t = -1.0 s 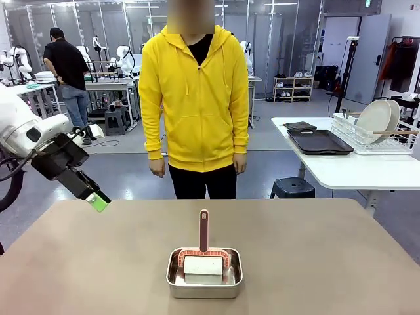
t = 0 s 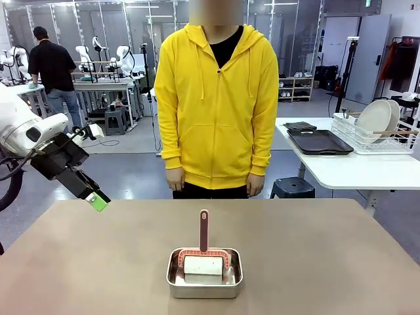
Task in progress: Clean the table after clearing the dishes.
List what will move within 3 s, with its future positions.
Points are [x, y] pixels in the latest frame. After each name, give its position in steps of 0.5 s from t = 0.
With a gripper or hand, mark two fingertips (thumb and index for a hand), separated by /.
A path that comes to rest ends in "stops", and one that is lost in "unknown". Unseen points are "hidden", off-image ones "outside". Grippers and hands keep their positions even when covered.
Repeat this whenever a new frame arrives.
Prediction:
hand on the left: [182, 188]/[179, 191] [166, 193]/[163, 196] [162, 195]/[159, 199] [164, 196]/[160, 199] stops
hand on the right: [248, 194]/[249, 197] [237, 195]/[239, 199] stops
robot's left gripper: [102, 209]/[108, 203] [91, 200]/[97, 198] [12, 174]/[25, 188] outside outside outside outside

